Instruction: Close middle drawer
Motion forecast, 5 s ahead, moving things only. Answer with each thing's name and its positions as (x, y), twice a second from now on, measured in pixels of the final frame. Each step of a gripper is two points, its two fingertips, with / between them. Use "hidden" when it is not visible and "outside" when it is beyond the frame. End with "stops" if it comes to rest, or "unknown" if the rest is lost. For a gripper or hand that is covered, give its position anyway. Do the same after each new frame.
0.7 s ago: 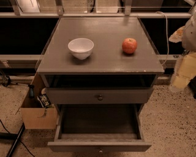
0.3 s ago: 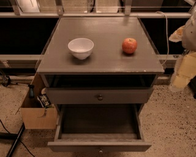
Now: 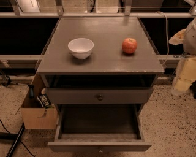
robot gripper: (169, 42)/(175, 94) (173, 59)/(180, 117) (166, 79)/(178, 139) (156, 97)/(172, 155) (149, 116)/(159, 155) (145, 134)/(147, 150) (144, 141)/(145, 145) (139, 143)/(140, 147) (131, 148)/(132, 151) (130, 149)/(131, 153) (129, 150)/(130, 153)

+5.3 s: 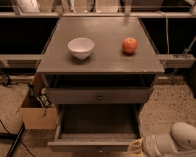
gray drawer with metal knob: (100, 128) (100, 128) (100, 128) (100, 128) (100, 128) (100, 128) (100, 125) (100, 121) (100, 119) (100, 113) (100, 109)
robot gripper: (128, 149)/(129, 153) (128, 150)/(129, 153) (127, 153)/(128, 155) (125, 155)/(126, 156) (121, 151)/(122, 153) (121, 151)/(122, 153) (122, 147)/(123, 154) (122, 142)/(125, 156) (121, 137)/(121, 141) (122, 133)/(122, 135) (123, 128)/(123, 130)

